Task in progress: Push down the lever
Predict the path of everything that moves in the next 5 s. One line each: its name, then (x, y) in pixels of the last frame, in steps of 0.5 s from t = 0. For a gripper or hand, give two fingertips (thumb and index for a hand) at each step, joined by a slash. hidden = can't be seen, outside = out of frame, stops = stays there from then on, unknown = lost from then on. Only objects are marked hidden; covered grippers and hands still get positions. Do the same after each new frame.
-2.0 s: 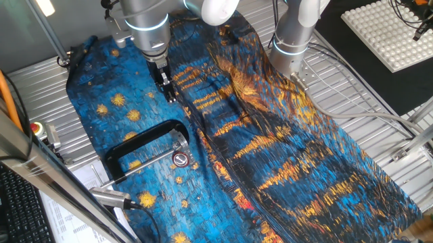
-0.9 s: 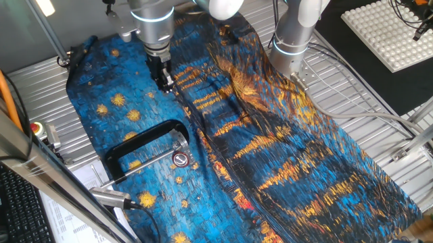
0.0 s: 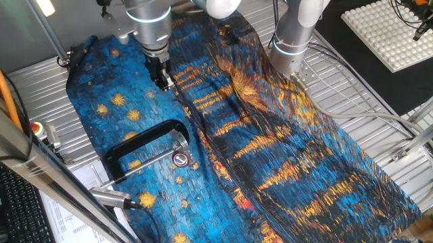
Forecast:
gripper: (163, 92)/(163, 92) (162, 93)/(162, 93) (160, 95)/(160, 95) (161, 99)/(161, 99) (161, 105)/(161, 105) (160, 114)/(160, 114) stops

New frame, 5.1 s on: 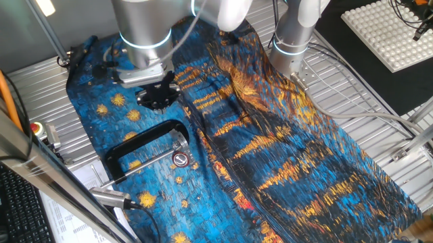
human hand: outside outside outside outside outside outside (88, 192)/(107, 180) (108, 188)/(129, 176) stops
gripper: (161, 111)/(161, 111) (163, 113)/(161, 114) (174, 127)/(163, 134) (176, 128)/(164, 135) (175, 128)/(164, 135) (182, 140)/(171, 148) (186, 143)/(174, 149) (186, 143)/(173, 150) (186, 146)/(172, 154) (189, 148)/(170, 158) (190, 151)/(171, 161)

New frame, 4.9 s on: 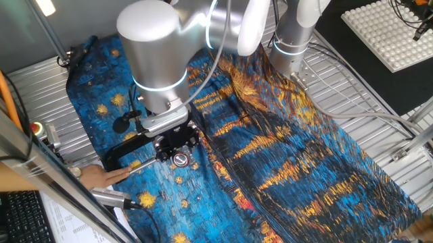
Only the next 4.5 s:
small red and chrome lever tap: (180, 157) (180, 158) (180, 158) (181, 158) (181, 158) (181, 158) (181, 157) (182, 152) (181, 149) (179, 145)
human hand: (107, 187)/(129, 174) (107, 187)/(128, 175) (106, 187)/(127, 176) (106, 188)/(126, 176) (106, 188)/(126, 176) (106, 187)/(127, 176) (106, 187)/(127, 176) (106, 187)/(127, 176) (108, 187)/(126, 175) (120, 187)/(125, 170)
gripper: (190, 151)/(171, 161) (193, 152)/(174, 162) (194, 155)/(175, 165) (194, 154)/(175, 164) (194, 155)/(175, 164) (189, 158)/(177, 164) (189, 157)/(177, 163) (189, 153)/(177, 159) (188, 149)/(176, 155) (186, 144)/(174, 151)

